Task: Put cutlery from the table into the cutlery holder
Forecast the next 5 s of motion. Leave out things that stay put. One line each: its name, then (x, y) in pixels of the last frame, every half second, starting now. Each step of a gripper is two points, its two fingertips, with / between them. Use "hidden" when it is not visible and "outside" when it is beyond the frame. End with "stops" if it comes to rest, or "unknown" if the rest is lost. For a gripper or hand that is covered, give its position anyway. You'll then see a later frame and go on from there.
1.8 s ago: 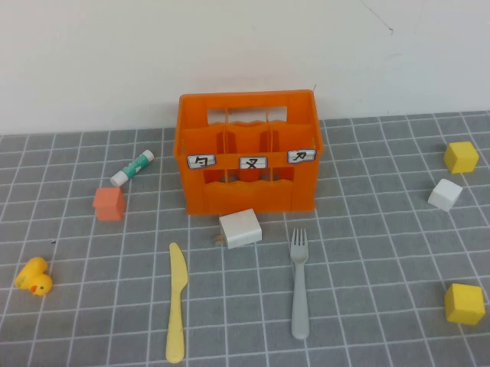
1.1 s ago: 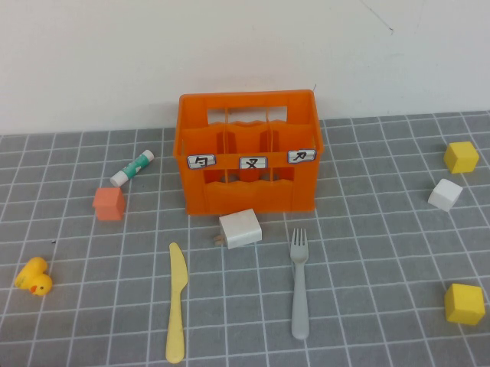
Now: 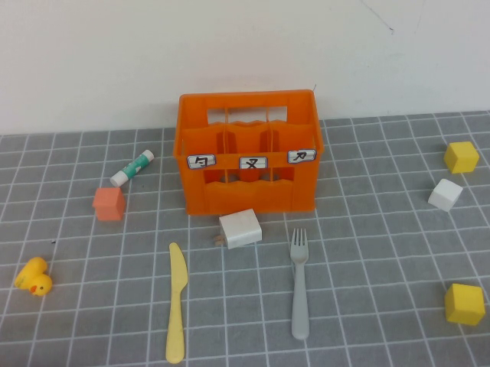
robot's left gripper: outside outside outside outside (65, 300)/(65, 300) (166, 316)/(166, 316) (173, 298)/(182, 299) (179, 306)/(203, 310) (180, 290)/(193, 293) (176, 283)/(177, 283) (157, 297)/(170, 298)

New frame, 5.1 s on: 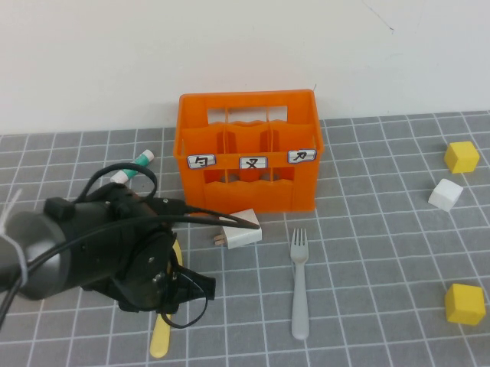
yellow plastic knife: (168, 298) (168, 298) (171, 296) (171, 296) (171, 293) (172, 280) (196, 172) (229, 92) (257, 75) (284, 57) (297, 66)
robot's left gripper: (159, 302)/(171, 303) (165, 310)/(178, 311) (162, 310)/(183, 314) (166, 317)/(182, 319) (176, 319)/(187, 321) (177, 316)/(186, 318) (192, 207)/(203, 208) (260, 89)/(270, 91) (294, 95)/(303, 99) (297, 93)/(305, 96) (311, 102)/(319, 105)

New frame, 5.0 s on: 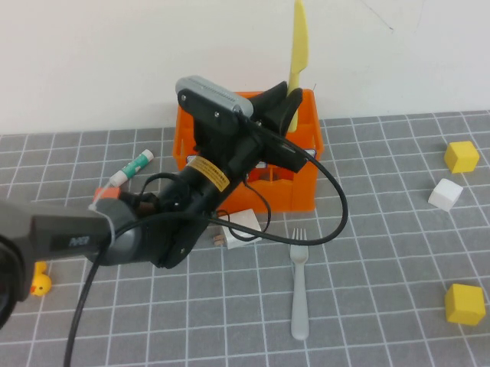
yellow plastic knife: (297, 66) (286, 81) hidden hidden hidden (280, 142) stops
grey plastic fork: (299, 284) (299, 284) (299, 284) (299, 284) (299, 284) (299, 284) (299, 284) (299, 284) (306, 283) (311, 280) (277, 263)
robot's left gripper: (311, 102)/(319, 105) (303, 112)/(318, 116) (298, 103)/(314, 107) (176, 97)/(176, 97) (25, 221)/(25, 221) outside outside outside outside outside outside
robot's right gripper: outside outside outside outside outside outside (359, 282)/(359, 282) (301, 263)/(321, 252) (292, 277)/(316, 267) (302, 277)/(309, 273) (265, 272)/(271, 266)

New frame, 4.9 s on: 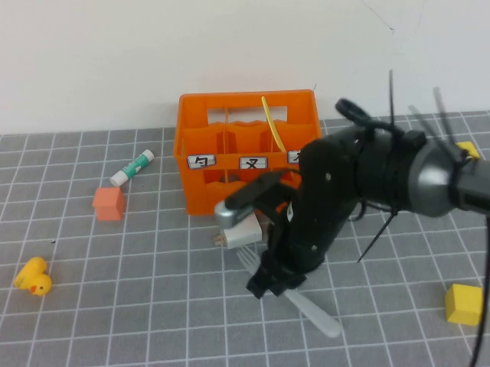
grey plastic fork: (289, 291) (230, 151) (197, 73) (203, 96) (210, 118) (228, 140) (236, 146) stops
robot's right gripper: (273, 287)/(279, 282) (217, 142)/(223, 134) (189, 73)/(195, 65) (196, 108)/(202, 101) (205, 122)/(210, 114) (204, 124)/(217, 110) (215, 59)/(223, 41) outside outside outside outside

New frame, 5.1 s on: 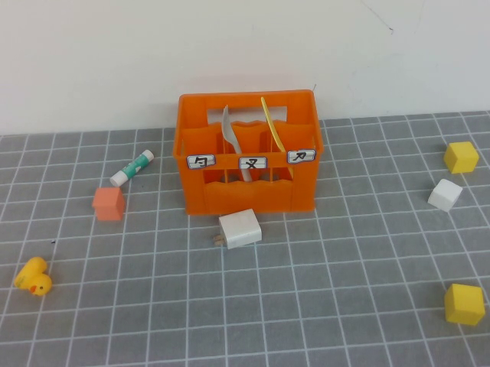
robot's left gripper: outside outside (8, 360)/(8, 360) outside outside stops

